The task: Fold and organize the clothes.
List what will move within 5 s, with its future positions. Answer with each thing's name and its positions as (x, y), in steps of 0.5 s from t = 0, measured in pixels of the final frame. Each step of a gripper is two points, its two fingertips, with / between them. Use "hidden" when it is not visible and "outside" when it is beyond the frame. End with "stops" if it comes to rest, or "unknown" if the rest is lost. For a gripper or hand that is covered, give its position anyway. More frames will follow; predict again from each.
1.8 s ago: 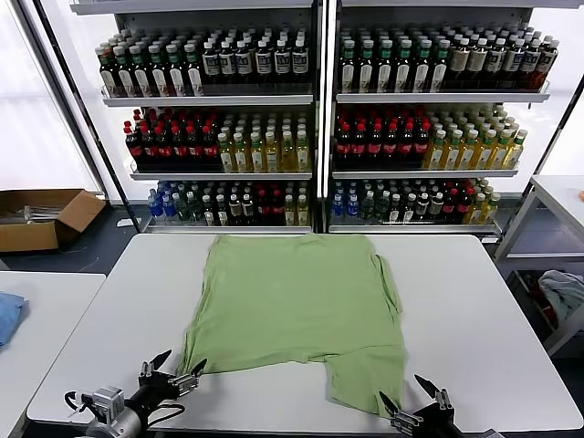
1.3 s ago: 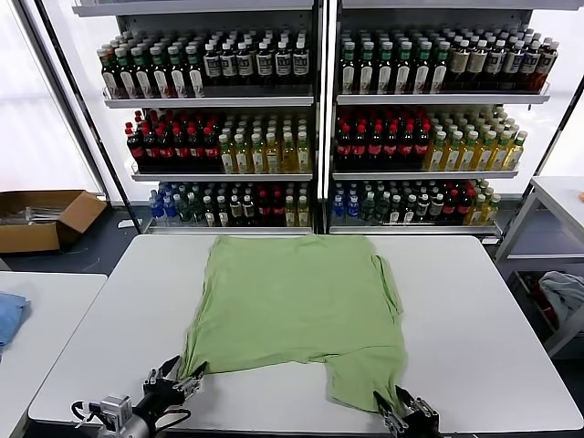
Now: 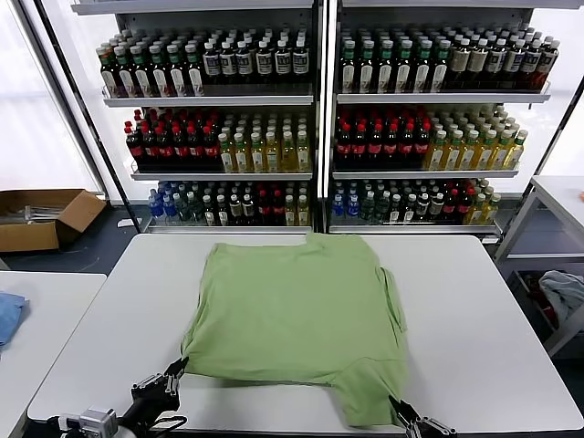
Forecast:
green polo shirt: (301, 319) (302, 315) (301, 302) (299, 293) (297, 292) (297, 292) (297, 292) (300, 296) (298, 315) (295, 339) (290, 348)
robot's left gripper: (185, 359)/(187, 359) (189, 347)/(191, 347) (190, 308)/(192, 309) (195, 291)/(198, 291) (178, 296)/(198, 297) (176, 322)/(208, 322) (189, 326)/(205, 326) (193, 333)/(195, 334) (186, 341)/(189, 341) (169, 368)/(172, 368) (142, 375)/(166, 378)
robot's right gripper: (395, 397)/(392, 398) (394, 356)/(392, 356) (389, 307)/(387, 307) (370, 279)/(364, 280) (396, 280)/(371, 284) (402, 315)/(375, 321) (389, 332)/(381, 333) (393, 337)/(391, 337) (398, 357)/(396, 357) (403, 385)/(398, 386) (420, 344)/(393, 352)

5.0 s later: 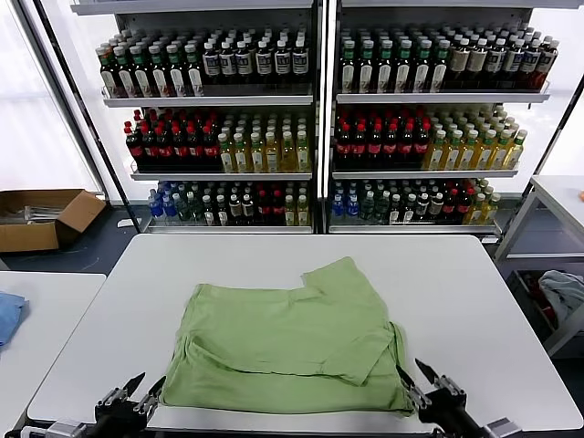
green polo shirt: (290, 348) (290, 348) (290, 348) (290, 348) (290, 348) (290, 347) (289, 345) (289, 352) (290, 366) stops
robot's left gripper: (142, 375)/(166, 378) (164, 324)/(198, 336) (185, 294)/(212, 304) (188, 283)/(214, 289) (197, 288)/(213, 293) (208, 294)/(210, 294) (201, 279)/(203, 279) (191, 296)/(193, 297) (182, 337)/(188, 339) (155, 339)/(182, 347) (155, 351)/(191, 350)
robot's right gripper: (420, 344)/(393, 352) (395, 280)/(365, 291) (375, 260)/(349, 269) (362, 264)/(339, 272) (349, 275)/(341, 278) (345, 269)/(343, 270) (352, 262)/(350, 262) (375, 296)/(373, 297) (392, 338)/(385, 340) (460, 326)/(430, 329) (492, 329)/(453, 331)

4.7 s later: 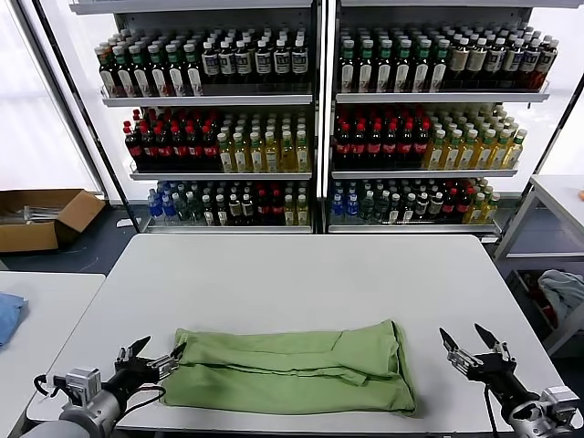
green polo shirt: (291, 370) (292, 370) (294, 370) (282, 370) (196, 357) (185, 352) (197, 352) (211, 357) (220, 360) stops
robot's left gripper: (150, 340)/(185, 345) (161, 358)/(195, 355) (185, 366)/(198, 364) (187, 360)/(189, 360) (91, 329)/(94, 329) (83, 293)/(86, 293) (162, 302)/(164, 302) (222, 331)/(224, 331) (245, 346)/(261, 348) (220, 330)/(254, 332) (201, 335)/(237, 340)
robot's right gripper: (481, 328)/(444, 331) (497, 329)/(457, 331) (499, 328)/(459, 331) (502, 326)/(462, 328) (501, 323)/(461, 325) (501, 326)/(461, 328) (498, 331)/(458, 333) stops

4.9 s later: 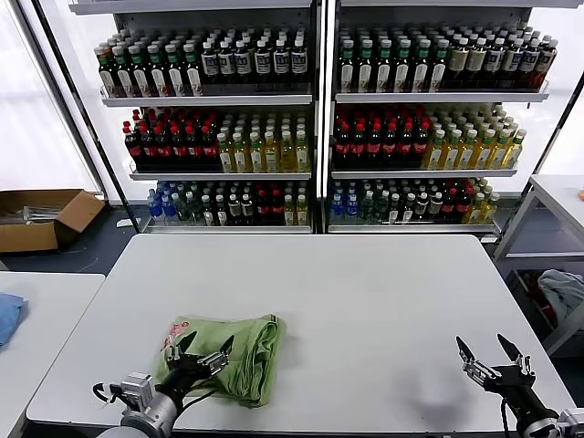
green polo shirt: (220, 360) (221, 360) (221, 360) (222, 360) (222, 360) (200, 355) (144, 344) (88, 333) (80, 327) (140, 330) (201, 336)
robot's left gripper: (197, 334)/(233, 337) (234, 343)/(269, 351) (230, 337)/(266, 346) (162, 336)/(198, 338) (158, 345)/(190, 342) (182, 349)/(195, 348) (171, 342)/(174, 341) (54, 321)/(57, 320) (32, 295)/(36, 295) (145, 305)/(148, 304) (236, 326)/(239, 326)

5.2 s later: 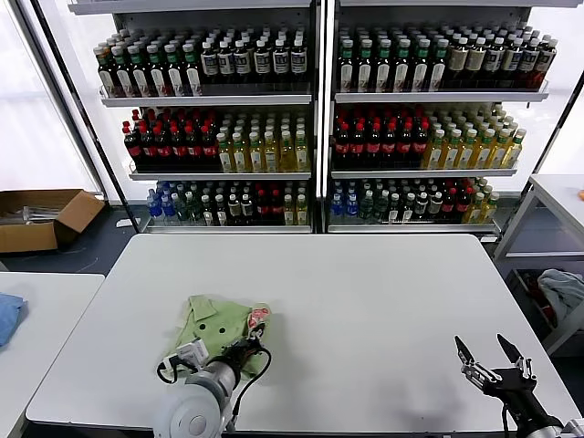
green polo shirt: (219, 339) (240, 335) (251, 335) (251, 335) (248, 336) (267, 339) (297, 342) (308, 343) stops
robot's left gripper: (256, 328)/(259, 327) (279, 318)/(284, 316) (258, 311)/(280, 300) (205, 300)/(234, 285) (185, 297)/(215, 282) (180, 297)/(210, 281) (186, 298)/(216, 283) (185, 302)/(216, 287) stops
robot's right gripper: (496, 337)/(456, 337) (467, 337)/(428, 341) (407, 338)/(371, 343) (327, 335)/(299, 340) (295, 331)/(285, 332) (310, 332)/(308, 332) (365, 330)/(354, 333) (361, 323)/(330, 331) (355, 335)/(321, 343) (330, 321)/(296, 329) (321, 327)/(286, 339)

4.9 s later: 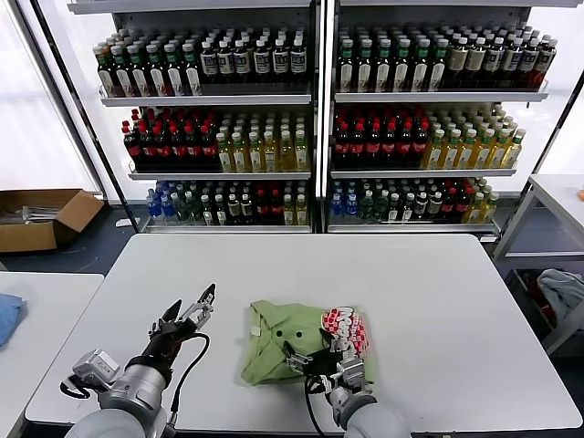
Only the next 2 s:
robot's left gripper: (183, 302)/(215, 287) (177, 300)/(210, 287) (159, 290)/(195, 283) (126, 286)/(165, 282) (114, 282)/(154, 279)
robot's right gripper: (320, 332)/(286, 343) (369, 292)/(332, 300) (455, 295)/(417, 296) (496, 305)/(456, 303) (506, 311)/(465, 308)

